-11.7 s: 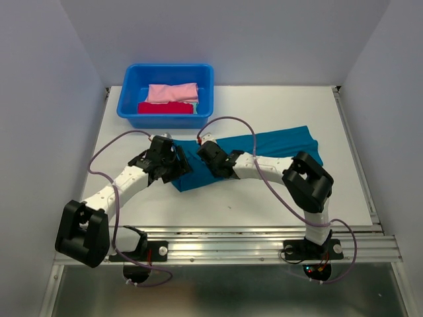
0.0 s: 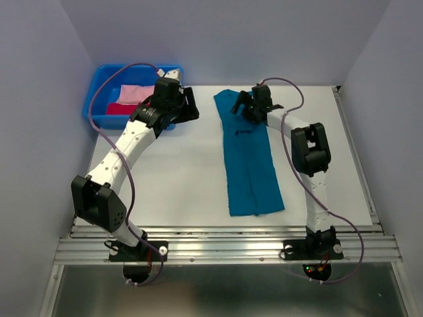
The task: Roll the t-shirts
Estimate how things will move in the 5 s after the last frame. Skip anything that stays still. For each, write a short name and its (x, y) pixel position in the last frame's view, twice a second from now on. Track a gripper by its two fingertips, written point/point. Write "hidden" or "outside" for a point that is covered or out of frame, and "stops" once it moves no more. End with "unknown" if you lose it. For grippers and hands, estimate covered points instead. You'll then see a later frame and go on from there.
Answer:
teal t-shirt: (250, 155) (252, 152) (254, 151) (254, 151) (254, 151) (254, 151) (254, 150) (254, 143) (254, 140) stops
robot's left gripper: (184, 116)/(199, 113) (202, 150)/(217, 150) (214, 194)/(229, 196) (223, 203)/(234, 204) (226, 207)/(233, 207) (231, 208)/(231, 208) (230, 206)/(230, 206) (233, 189)/(233, 189) (229, 182)/(229, 182) (229, 176)/(229, 176) (224, 173)/(234, 172)
robot's right gripper: (233, 112)/(248, 119) (244, 115)/(260, 123) (267, 168)/(285, 177) (275, 199)/(284, 205) (275, 203)/(280, 207) (278, 208)/(281, 210) (280, 209)/(280, 209) (282, 193)/(282, 193) (282, 184)/(282, 184) (284, 177)/(284, 177) (280, 171)/(284, 174)

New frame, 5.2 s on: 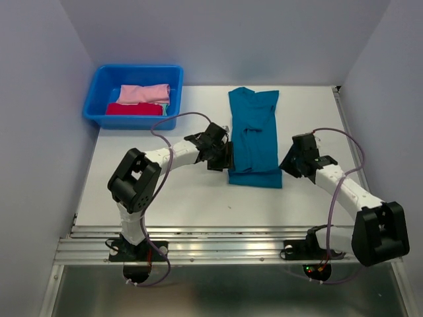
robot's left gripper: (223, 170)/(235, 169) (216, 160)/(228, 159) (209, 159)/(224, 157) (205, 165)/(219, 163) (205, 170)/(220, 168) (206, 169)/(221, 168) (206, 170)/(220, 169) (203, 172)/(217, 170) (205, 167)/(218, 165) (214, 181)/(226, 179) (225, 181)/(232, 179)
robot's right gripper: (280, 166)/(286, 169) (275, 176)/(280, 179) (265, 176)/(270, 179) (259, 162)/(263, 165) (259, 155)/(264, 158) (261, 156)/(268, 159) (252, 177)/(258, 179) (252, 165)/(257, 167) (260, 161)/(266, 163) (279, 175)/(286, 181) (275, 183)/(282, 189)

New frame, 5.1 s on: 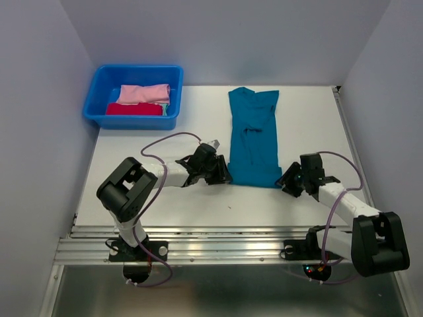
robot's left gripper: (225, 181)/(232, 179) (227, 182)/(234, 180) (228, 183)/(234, 182) (231, 183)/(232, 183) (231, 183)/(231, 183) (228, 182)/(228, 182) (227, 185)/(227, 185) (225, 185)/(225, 185) (224, 186)/(224, 186) (224, 186)/(224, 186) (228, 171)/(228, 171)
robot's right gripper: (275, 183)/(282, 189) (276, 184)/(280, 188) (276, 184)/(281, 188) (276, 184)/(281, 189) (277, 186)/(282, 191) (275, 182)/(288, 195) (273, 183)/(285, 196) (264, 184)/(274, 194) (270, 190)/(273, 194) (273, 194)/(273, 194) (276, 186)/(276, 186)

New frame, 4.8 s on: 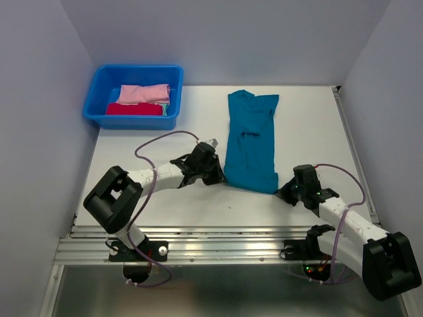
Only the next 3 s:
teal t-shirt: (251, 142) (251, 135) (251, 134) (251, 133) stops
robot's left gripper: (227, 180)/(227, 180) (227, 166)/(227, 166) (227, 160)/(227, 160) (226, 156)/(226, 156) (225, 152)/(225, 152) (222, 147)/(226, 146) (218, 143)/(224, 141)
robot's right gripper: (275, 193)/(275, 193) (277, 178)/(277, 178) (276, 167)/(276, 167) (275, 163)/(275, 163) (272, 159)/(272, 159) (270, 154)/(272, 155) (270, 147)/(275, 149)

